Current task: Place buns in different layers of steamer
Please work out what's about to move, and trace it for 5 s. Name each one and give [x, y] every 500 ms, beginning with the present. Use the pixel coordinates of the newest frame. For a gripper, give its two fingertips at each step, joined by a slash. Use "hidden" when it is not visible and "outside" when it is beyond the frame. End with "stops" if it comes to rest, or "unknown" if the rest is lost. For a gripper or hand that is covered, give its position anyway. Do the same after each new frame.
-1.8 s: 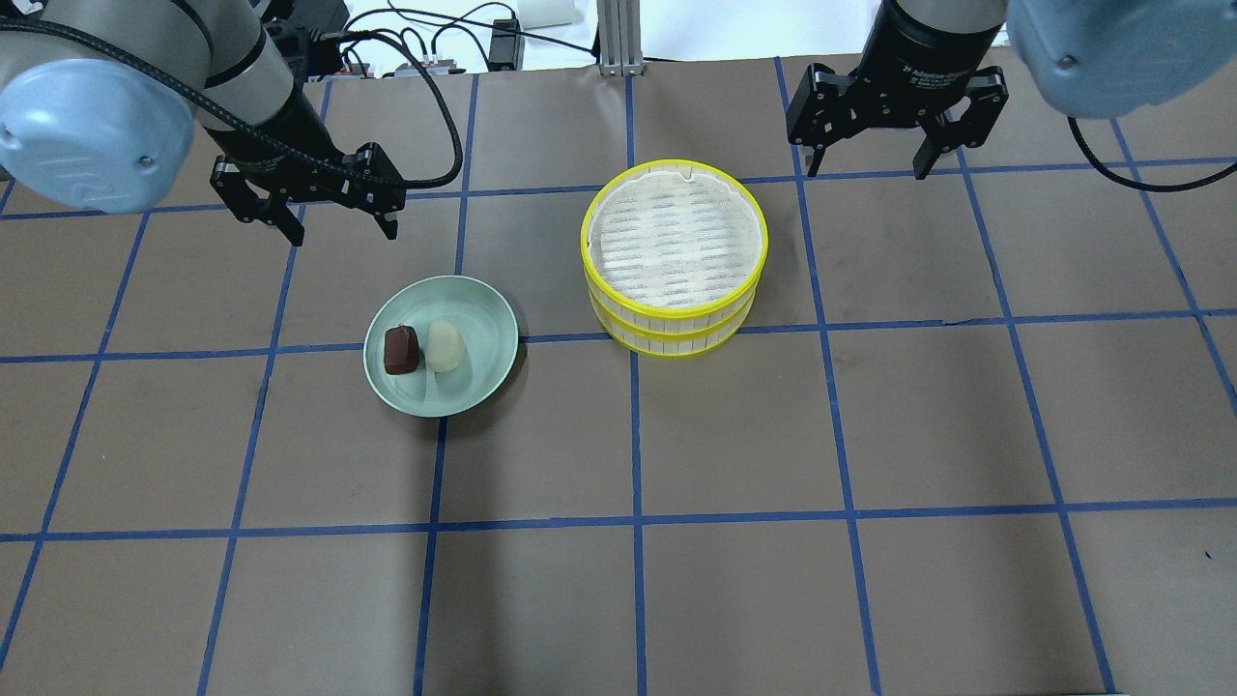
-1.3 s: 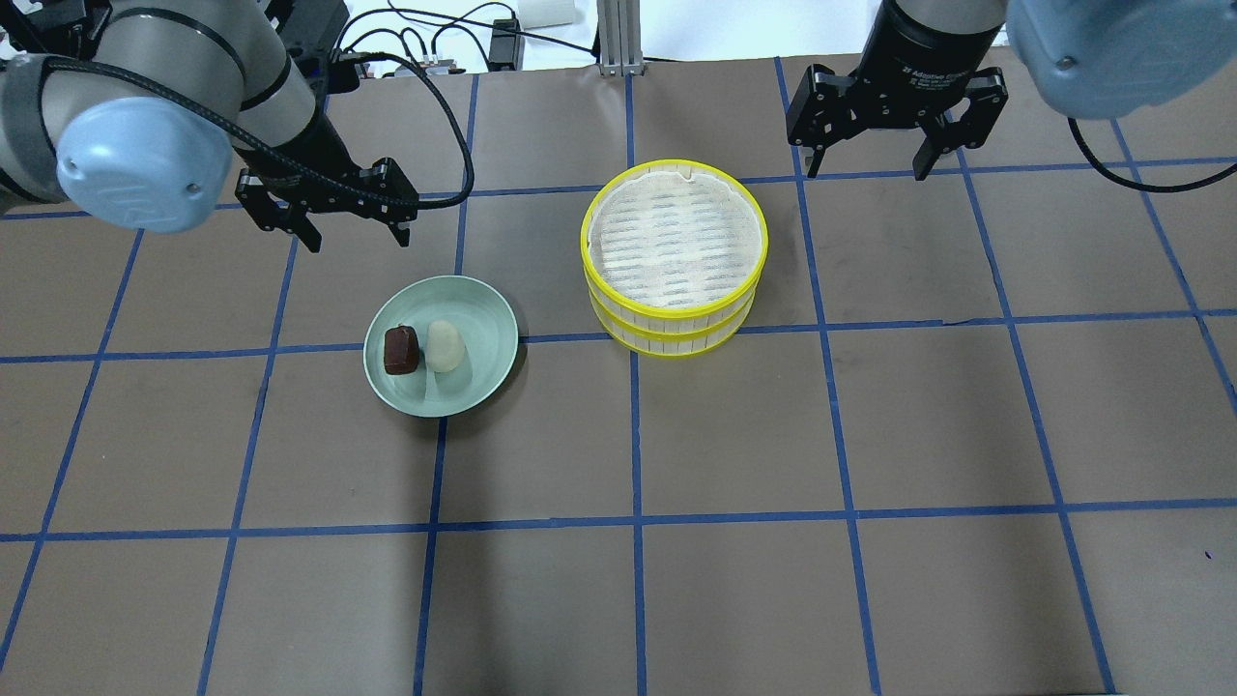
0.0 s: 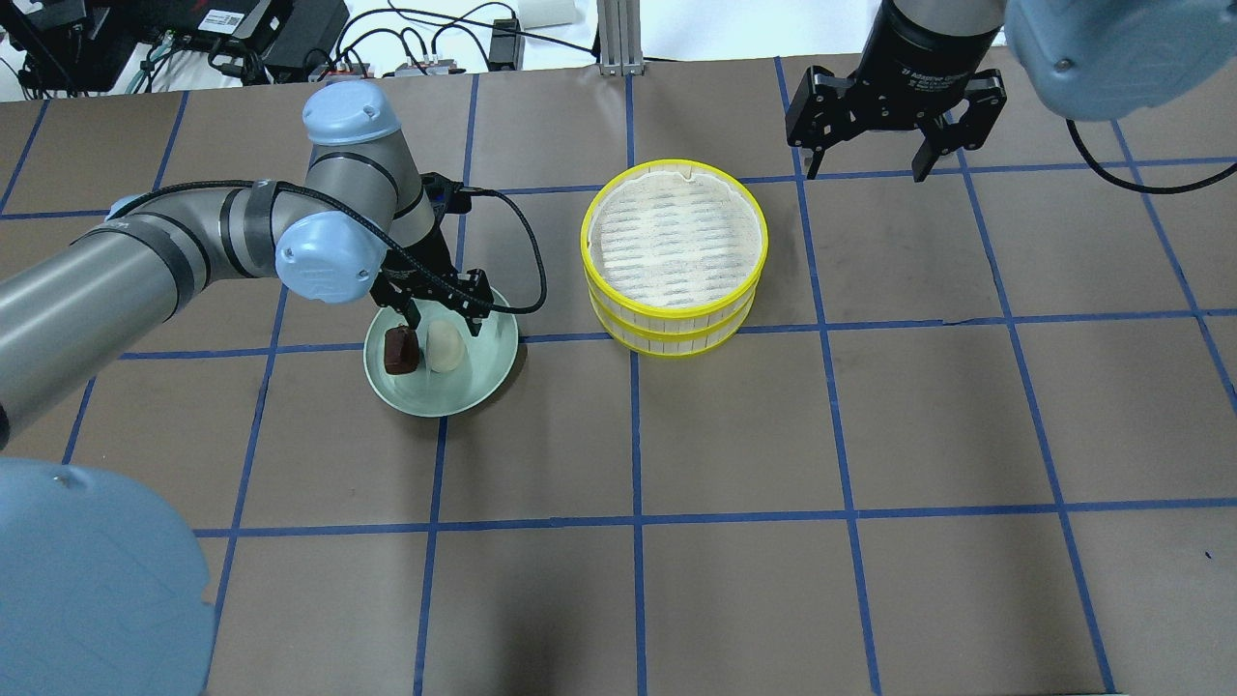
white bun: [445, 346] [445, 346] [446, 347] [437, 322] [417, 284] [387, 256] [361, 246] [358, 256] [358, 259] [358, 259] [380, 251]
yellow-rimmed steamer tier: [675, 246] [675, 246] [675, 246] [675, 246] [675, 246] [675, 246] [675, 246] [675, 246] [675, 246] [676, 246] [715, 234]
robot's left gripper: [419, 325]/[475, 331] [423, 334]/[477, 339] [444, 339]/[461, 341] [440, 312]/[450, 313] [420, 269]/[428, 269] [386, 235]/[395, 235] [361, 235]/[370, 235] [361, 246]/[370, 246] stops
robot's right gripper: [814, 170]/[912, 173] [813, 172]/[911, 175] [813, 173]/[911, 175] [813, 173]/[911, 175] [813, 173]/[911, 175] [814, 172]/[912, 175] [796, 171]/[888, 175] [748, 190]/[825, 197] [735, 225]/[802, 231] [751, 237]/[783, 240] [775, 227]/[782, 228]

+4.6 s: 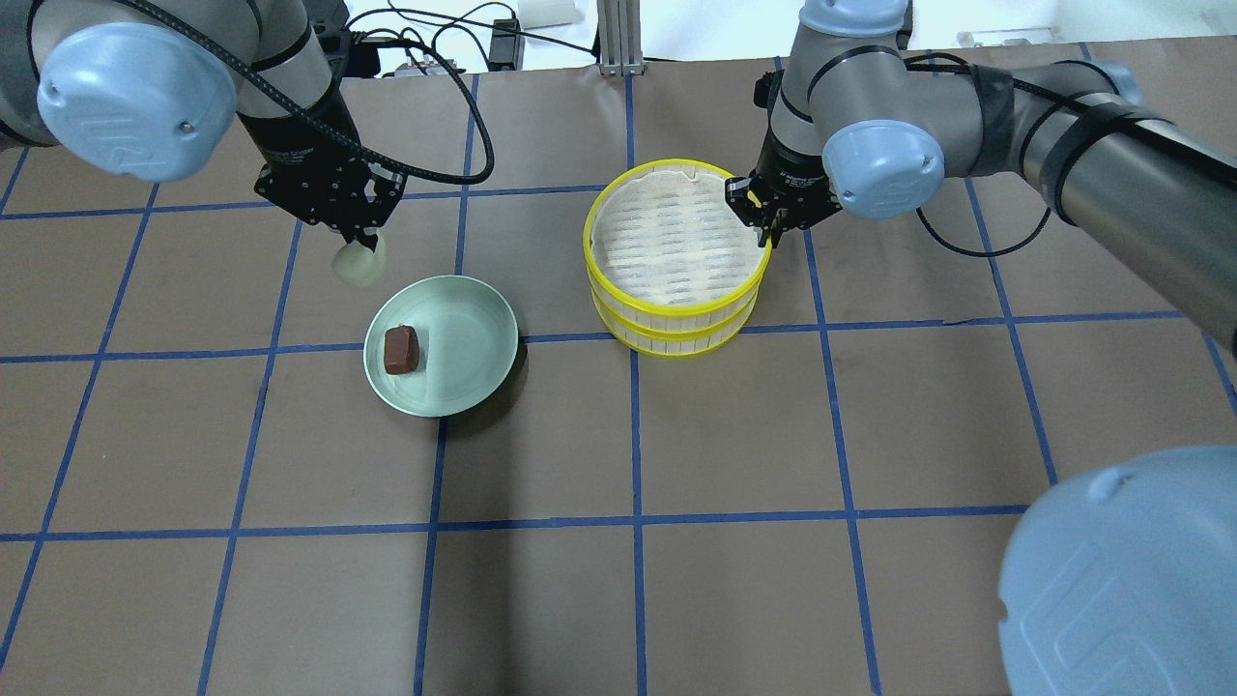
white bun: [358, 259] [388, 248] [418, 236] [535, 239] [636, 245] [660, 243] [671, 237] [677, 241] [682, 245] hidden hidden
yellow-rimmed steamer tier: [677, 246] [729, 230] [781, 214] [873, 208] [939, 206] [939, 210] [917, 212] [866, 209] [816, 207] [732, 219] [669, 230]
robot's left gripper: [362, 248]/[371, 248] [364, 247]/[373, 247] [428, 221]/[437, 220] [566, 232]/[573, 231] [644, 231]/[651, 229] [655, 237]/[669, 233] [627, 226]/[684, 212] [550, 225]/[619, 218] [436, 216]/[510, 211] [367, 263]/[441, 265] [376, 313]/[446, 318]
robot's right gripper: [761, 238]/[775, 239] [784, 221]/[791, 222] [892, 200]/[899, 200] [1030, 181]/[1038, 180] [1041, 184]/[1048, 184] [1039, 186]/[1046, 185] [1037, 189]/[1045, 189] [991, 188]/[999, 188] [863, 196]/[870, 196] [772, 217]/[779, 217] [760, 228]/[766, 229]

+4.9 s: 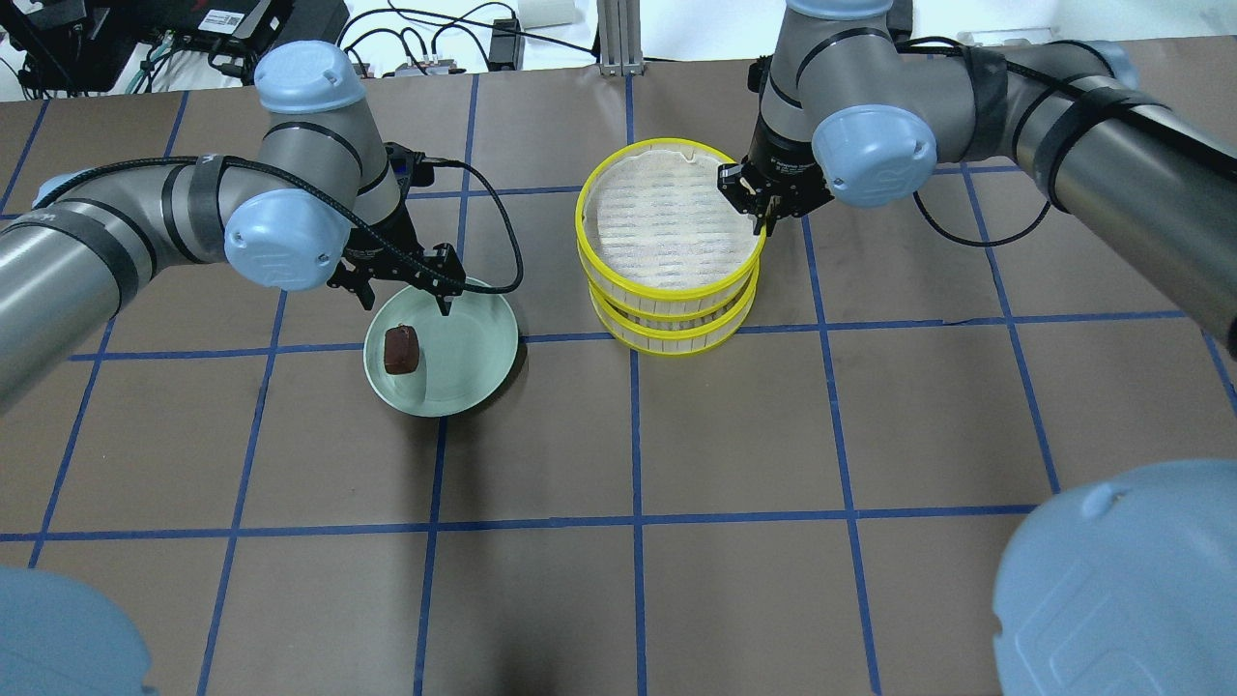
brown bun: [400, 350] [400, 350] [400, 350] [400, 350] [400, 350] [404, 345] [421, 305] [510, 205] [596, 193] [648, 221] [707, 222]
robot's left gripper: [374, 305]/[445, 310] [372, 327]/[441, 332] [364, 337]/[431, 341] [371, 343]/[433, 344] [382, 346]/[433, 346] [399, 342]/[420, 342] [421, 271]/[434, 270] [505, 190]/[515, 187] [604, 179]/[613, 175] [643, 198]/[660, 188] [620, 206]/[674, 175]
robot's right gripper: [760, 226]/[767, 227] [761, 232]/[768, 232] [763, 236]/[770, 236] [763, 242]/[769, 242] [754, 242]/[773, 244] [761, 199]/[835, 199] [817, 183]/[918, 178] [821, 195]/[924, 187] [823, 198]/[926, 191] stops

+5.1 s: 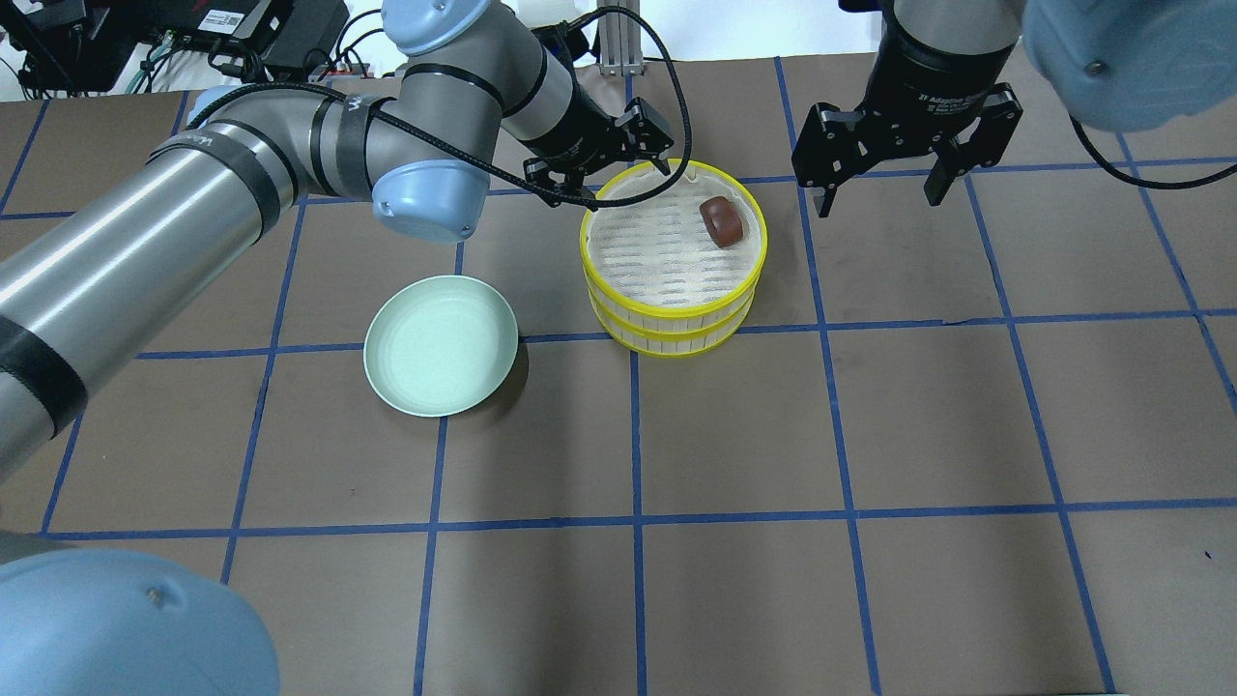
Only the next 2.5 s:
robot's left gripper: [600, 204]/[665, 170] [472, 196]/[548, 184] [320, 197]/[410, 194] [311, 260]/[405, 255] [323, 279]/[417, 270] [318, 278]/[412, 269]

